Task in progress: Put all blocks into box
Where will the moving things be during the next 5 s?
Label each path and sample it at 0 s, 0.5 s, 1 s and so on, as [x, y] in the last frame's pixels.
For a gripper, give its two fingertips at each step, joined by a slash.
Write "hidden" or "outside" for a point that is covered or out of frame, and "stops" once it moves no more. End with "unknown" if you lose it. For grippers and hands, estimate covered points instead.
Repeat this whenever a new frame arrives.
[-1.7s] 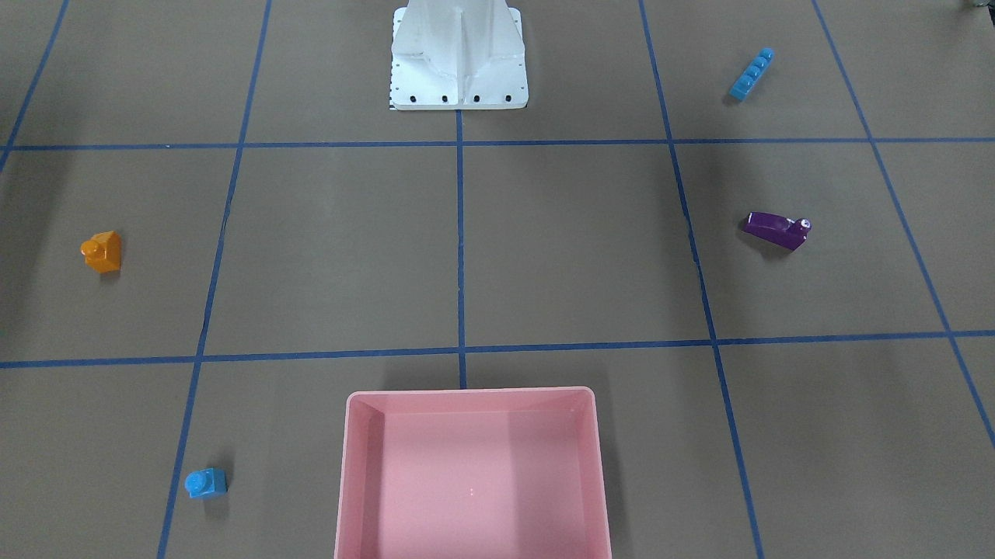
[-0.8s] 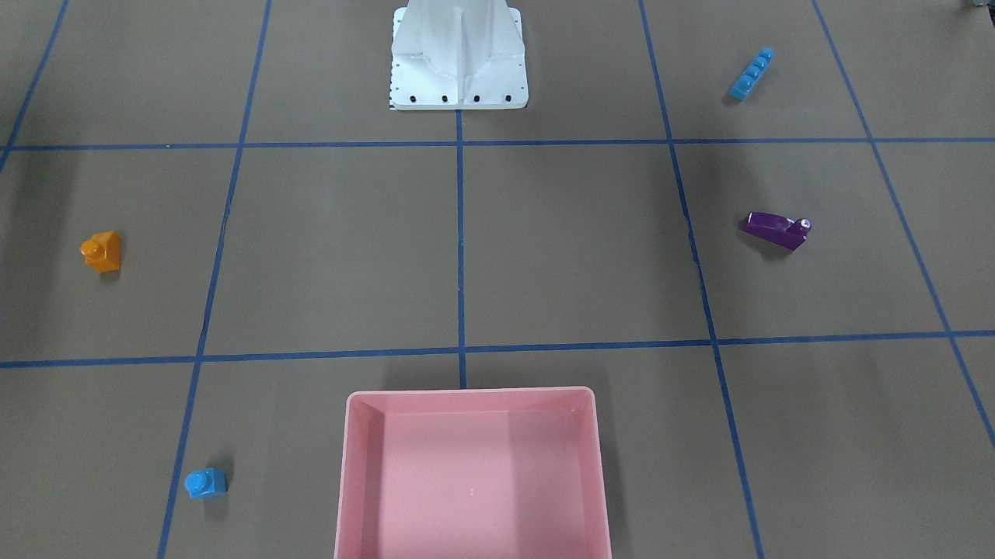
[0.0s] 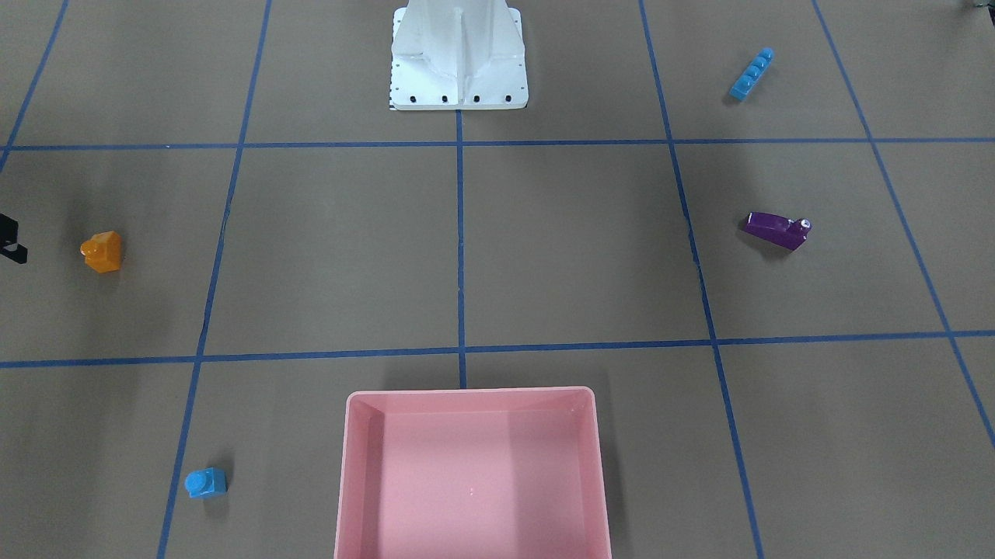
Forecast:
orange block: [101, 252] [101, 252] [101, 252] [101, 252] [97, 251] [86, 251] [74, 250] [72, 260] [86, 280] [117, 305] [182, 361]
robot's left gripper: outside outside/[992, 212] outside/[991, 214] outside/[991, 214] outside/[991, 215] outside/[984, 218] [965, 208]/[930, 225] [876, 203]/[849, 231] [826, 207]/[801, 238] [811, 214]/[787, 245] [803, 221]/[780, 248]
robot's right gripper: [34, 267]/outside [107, 267]/[43, 285] [123, 252]/[63, 268] [135, 254]/[78, 269] [135, 255]/[95, 266] [118, 255]/[97, 261] [97, 247]/[73, 253] [89, 263]/[63, 270] [109, 277]/[79, 283] [132, 296]/[100, 302] [153, 316]/[119, 323]

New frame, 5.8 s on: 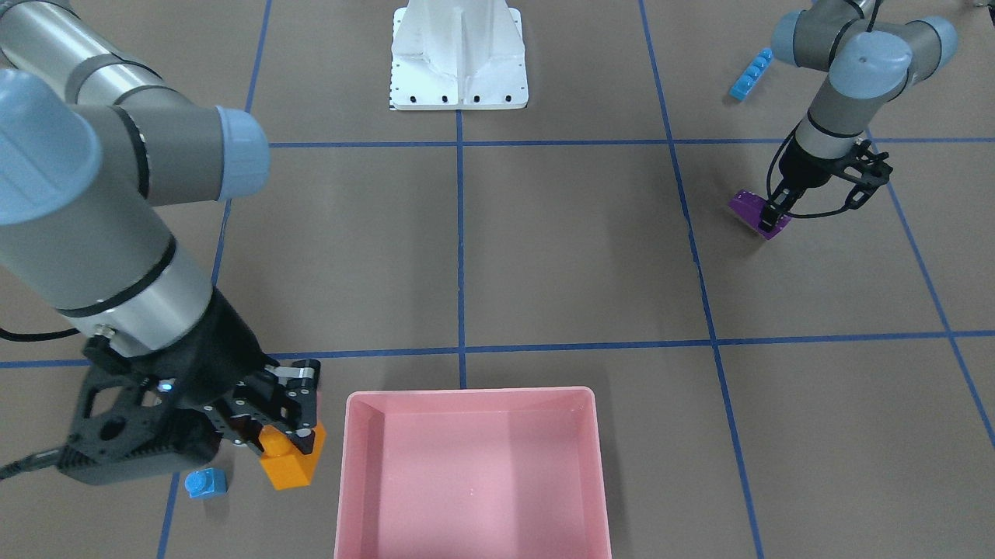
orange block: [291, 455] [366, 484] [419, 502] [428, 498] [435, 494] stops
purple block: [759, 213] [775, 210] [763, 235] [693, 318] [624, 394] [574, 423] [530, 448] [520, 450] [511, 452] [502, 453] [502, 453]
robot's left gripper: [776, 222]/[765, 232] [786, 216]/[776, 226] [791, 236]/[782, 246] [727, 302]/[716, 316] [650, 407]/[635, 426] [606, 468]/[589, 487] [555, 461]/[537, 478] [540, 460]/[522, 476] [536, 457]/[516, 473] [542, 441]/[488, 479] [545, 396]/[482, 430]
robot's right gripper: [312, 449]/[279, 455] [416, 493]/[386, 500] [446, 493]/[405, 501] [407, 504]/[324, 516] [252, 505]/[160, 532] [183, 492]/[99, 520] [218, 469]/[144, 494] [234, 475]/[165, 500] [238, 479]/[179, 501] [212, 492]/[186, 501] [209, 488]/[179, 498]

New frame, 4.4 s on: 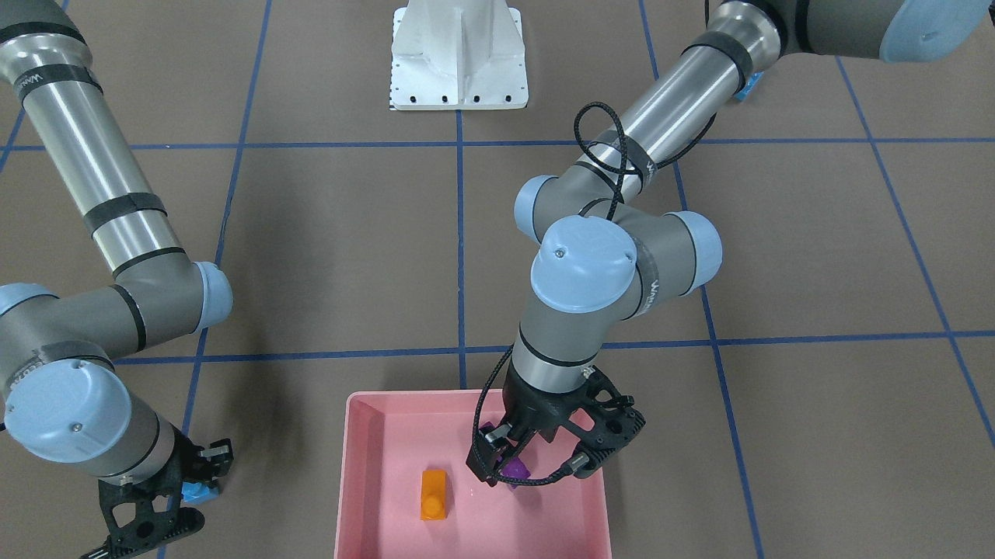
small blue block: [199, 488] [197, 488] [236, 482] [357, 462] [411, 448] [420, 441] stops
robot's left gripper: [543, 441]/[490, 479] [541, 403]/[479, 438] [661, 317]/[594, 338] [779, 243]/[714, 247] [795, 198]/[732, 199] [766, 148]/[709, 142] [781, 122]/[729, 113] [770, 100]/[721, 93] [787, 96]/[740, 87] [788, 90]/[743, 79] [777, 79]/[733, 68]
robot's right gripper: [215, 490]/[190, 500] [203, 490]/[174, 499] [288, 475]/[259, 484] [387, 482]/[359, 489] [435, 477]/[407, 481] [462, 461]/[388, 468] [386, 387]/[313, 389] [270, 287]/[198, 291] [201, 227]/[130, 230] [151, 200]/[81, 204] [116, 179]/[47, 184]

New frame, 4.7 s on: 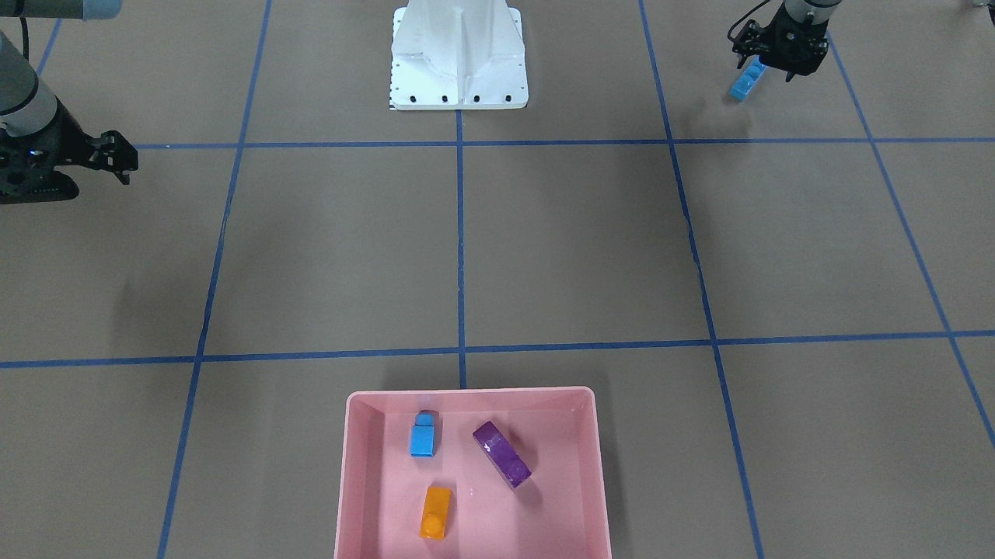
long blue block: [751, 73] [750, 73] [749, 73] [748, 73] [726, 58] [700, 75] [672, 119] [668, 185] [640, 251] [585, 311] [530, 372]
robot's left gripper: [785, 84]/[741, 72] [772, 82]/[729, 70] [764, 87]/[725, 77] [748, 85]/[733, 81] [718, 65]/[703, 61] [680, 70]/[665, 65] [675, 132]/[661, 127] [685, 203]/[670, 199] [665, 259]/[649, 256] [635, 300]/[617, 300] [558, 373]/[539, 381]
robot's right gripper: [133, 190]/[64, 195] [100, 167]/[32, 173] [73, 146]/[5, 155] [26, 128]/outside outside outside outside outside outside outside outside

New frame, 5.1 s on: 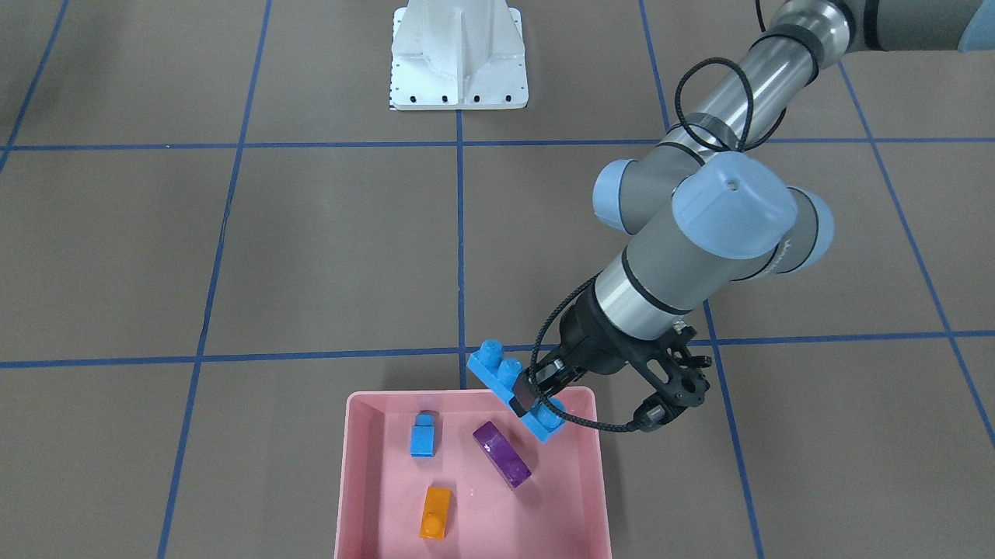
small blue block: [423, 435] [412, 441] [401, 447] [395, 450] [395, 450] [395, 450] [395, 450] [395, 450] [395, 450] hidden hidden
long blue block: [515, 390] [492, 418] [469, 447] [457, 461] stops
green block: hidden hidden hidden hidden [53, 276] [124, 312] [252, 376] [381, 441] [422, 478] [392, 483] [392, 483]
robot's left gripper: [539, 396]/[521, 406] [497, 437]/[482, 451] [489, 417]/[458, 441] [554, 392]/[509, 428] [679, 362]/[636, 391] [772, 319]/[730, 339] [833, 306]/[787, 323] [862, 302]/[815, 318] [890, 300]/[842, 313] [985, 288]/[927, 295] outside
robot's right gripper: outside outside outside outside outside [234, 318]/[200, 328] [407, 420]/[378, 432] [465, 453]/[433, 465] [490, 440]/[415, 463] [345, 409]/[254, 424] [84, 376]/outside

